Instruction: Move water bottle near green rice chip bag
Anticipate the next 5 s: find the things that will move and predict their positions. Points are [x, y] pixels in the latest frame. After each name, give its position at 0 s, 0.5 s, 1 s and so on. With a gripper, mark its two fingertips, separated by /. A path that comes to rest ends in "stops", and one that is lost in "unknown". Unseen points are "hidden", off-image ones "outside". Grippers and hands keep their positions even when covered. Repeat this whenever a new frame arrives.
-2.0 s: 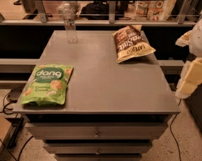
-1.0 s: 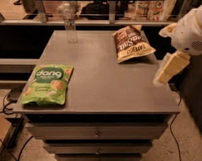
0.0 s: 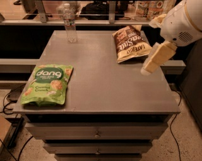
robot gripper with yellow fingers: [144, 72]/[150, 24] [132, 63]/[145, 19] [117, 53]/[136, 14] [107, 48]/[125, 13] [96, 43]/[113, 12] [92, 43]/[109, 12] [84, 43]/[101, 14] [75, 43]/[93, 17] [68, 41]/[87, 18] [61, 39]/[81, 19] [55, 38]/[77, 19]

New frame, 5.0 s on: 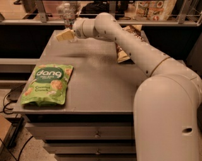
clear plastic water bottle: [70, 24] [70, 24] [69, 24] [67, 24] [67, 21] [67, 18] [70, 13] [74, 13] [75, 18] [75, 23] [75, 32]
robot gripper with yellow fingers: [55, 38]/[77, 19] [54, 37]/[74, 21] [56, 35]/[71, 24] [61, 33]/[68, 27] [64, 30]/[67, 26] [64, 27]/[68, 23] [68, 24]/[72, 19] [72, 24]/[76, 19] [73, 28]/[77, 23] [74, 35]/[78, 29] [75, 44]/[78, 38]

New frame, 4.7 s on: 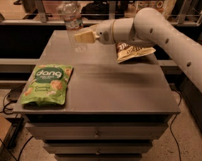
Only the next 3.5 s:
clear plastic water bottle: [74, 25] [75, 36] [75, 46] [76, 55] [76, 56] [77, 56] [79, 53] [54, 35]
robot gripper with yellow fingers: [74, 37]/[78, 31] [75, 48]/[79, 42] [75, 58]/[79, 52] [76, 66]/[79, 60] [76, 69]/[80, 62] [76, 70]/[81, 62] [74, 72]/[84, 59] [76, 78]/[92, 57]

